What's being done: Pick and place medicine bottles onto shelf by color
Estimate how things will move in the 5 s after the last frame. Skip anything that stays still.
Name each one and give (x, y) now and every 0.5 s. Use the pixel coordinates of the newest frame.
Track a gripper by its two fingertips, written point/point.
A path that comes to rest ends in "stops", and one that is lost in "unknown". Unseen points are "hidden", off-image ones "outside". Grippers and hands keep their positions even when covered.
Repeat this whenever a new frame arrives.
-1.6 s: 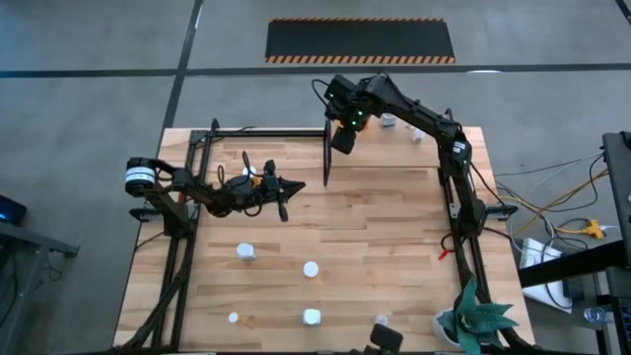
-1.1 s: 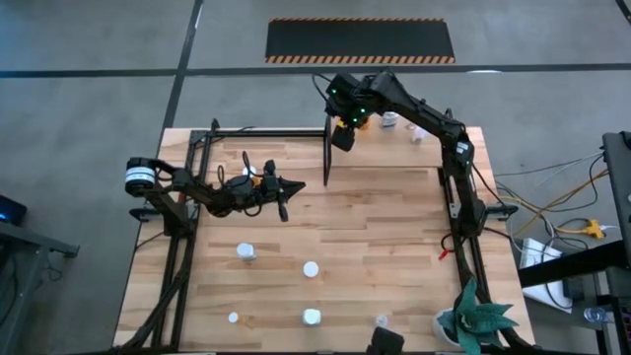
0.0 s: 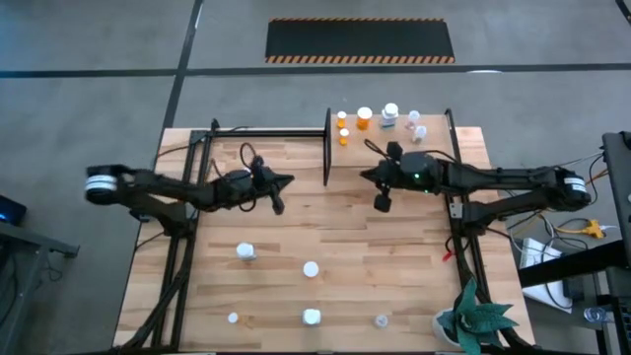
large orange pill bottle with white cap: (252, 176) hidden hidden hidden (269, 177) (305, 192) (342, 207) stops
robot's left gripper: (294, 177)/(295, 177) (251, 170)/(259, 176) (239, 166)/(255, 176) (247, 169)/(258, 177) (266, 170)/(273, 177) (320, 190)/(325, 201) (341, 199)/(345, 209) (339, 198)/(342, 208) (339, 194)/(343, 210) (319, 191)/(322, 202) (296, 185)/(297, 189)
robot's right gripper: (360, 173)/(360, 173) (364, 176)/(364, 176) (364, 179)/(364, 179) (364, 179)/(364, 179) (364, 179)/(364, 179) (368, 177)/(368, 177) (374, 176)/(374, 175) (374, 176)/(374, 176) (374, 176)/(374, 176) (359, 193)/(363, 178) (337, 217)/(340, 195)

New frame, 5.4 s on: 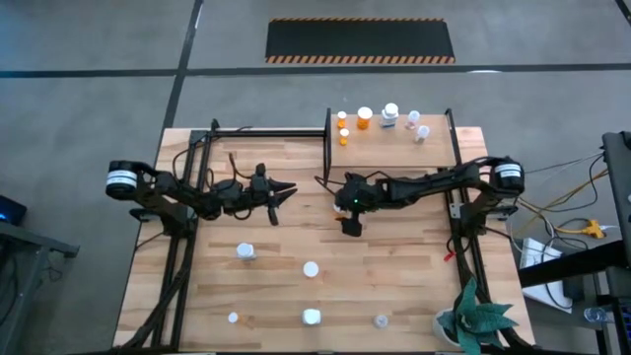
large orange pill bottle with white cap: (340, 207) (340, 207) (349, 180) (363, 137) stops
robot's left gripper: (296, 186)/(297, 189) (296, 185)/(297, 188) (296, 186)/(297, 189) (296, 186)/(297, 189) (296, 186)/(297, 189) (296, 186)/(297, 189) (296, 185)/(297, 188) (298, 197)/(298, 200) stops
robot's right gripper: (335, 217)/(337, 197) (336, 211)/(338, 200) (338, 192)/(341, 180) (359, 140)/(367, 130) (360, 135)/(369, 126) (359, 137)/(371, 123) (360, 145)/(371, 128) (342, 249)/(342, 249) (321, 324)/(321, 305) (309, 332)/(310, 305) (308, 326)/(309, 311)

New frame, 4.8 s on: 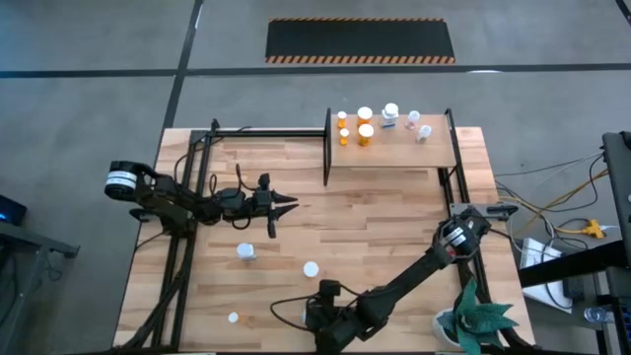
large white medicine bottle: (312, 317) (313, 317) (339, 253) (366, 189) (385, 137) (390, 130) stops
robot's right gripper: (308, 327)/(309, 306) (310, 323)/(310, 311) (352, 233)/(354, 221) (385, 153)/(387, 142) (384, 136)/(385, 127) (389, 130)/(389, 120) (388, 130)/(391, 116) (395, 125)/(400, 111) (367, 188)/(367, 183) (337, 266)/(334, 249) (311, 284)/(307, 261)

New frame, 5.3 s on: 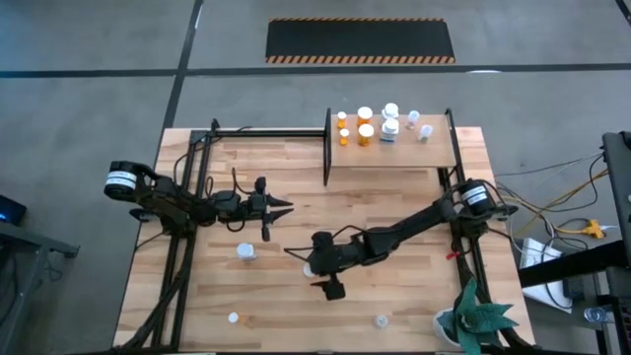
large orange pill bottle with white cap: (311, 269) (311, 269) (320, 245) (329, 221) (355, 171) (366, 151) stops
robot's right gripper: (309, 284)/(305, 262) (310, 281)/(307, 259) (308, 277)/(307, 265) (316, 247)/(316, 233) (361, 157)/(370, 147) (361, 153)/(370, 145) (357, 151)/(367, 143) (358, 150)/(369, 141) (359, 148)/(373, 137) (358, 147)/(373, 131) (362, 174)/(364, 170)

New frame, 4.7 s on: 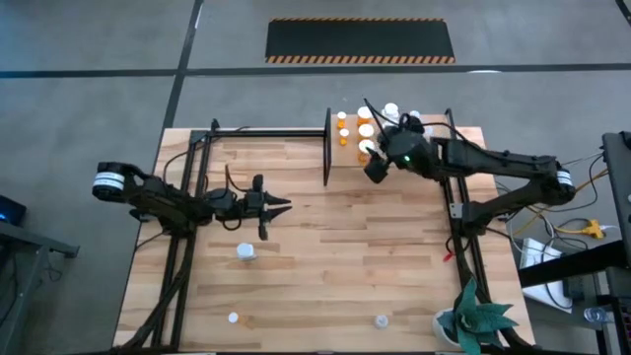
large white medicine bottle: (246, 251) (246, 251) hidden hidden hidden hidden (260, 262) (276, 278) stops
robot's left gripper: (292, 203)/(292, 206) (285, 230)/(285, 231) (242, 235)/(244, 250) (244, 239)/(247, 256) (244, 241)/(245, 254) (246, 247)/(239, 259) (257, 248)/(253, 261) (264, 261)/(264, 268) (262, 254)/(262, 255) (259, 245)/(259, 246) (259, 245)/(259, 246)
robot's right gripper: (367, 147)/(380, 133) (358, 189)/(358, 188) (360, 201)/(360, 200) (360, 206)/(360, 206) (360, 206)/(360, 205) (360, 212)/(360, 212) (360, 215)/(360, 215) (347, 238)/(347, 235) (304, 281)/(301, 260) (280, 286)/(276, 263) (283, 289)/(278, 271)

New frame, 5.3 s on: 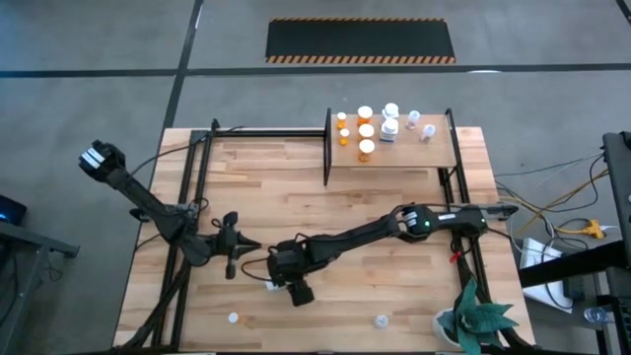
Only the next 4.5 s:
large white medicine bottle: (279, 281) (299, 266) (307, 245) (308, 252) (309, 255) (307, 245) (305, 234) (312, 226) (321, 218) (321, 218)
robot's left gripper: (261, 246)/(261, 247) (267, 244)/(266, 247) (286, 232)/(286, 247) (308, 242)/(304, 259) (307, 251)/(304, 262) (301, 247)/(297, 259) (303, 228)/(302, 239) (318, 213)/(319, 222) (323, 211)/(324, 221) (323, 210)/(324, 221)
robot's right gripper: (286, 286)/(283, 273) (300, 273)/(297, 261) (307, 255)/(303, 244) (311, 262)/(305, 252) (313, 266)/(305, 255) (326, 265)/(315, 248) (357, 239)/(357, 231) (360, 234)/(360, 234) stops

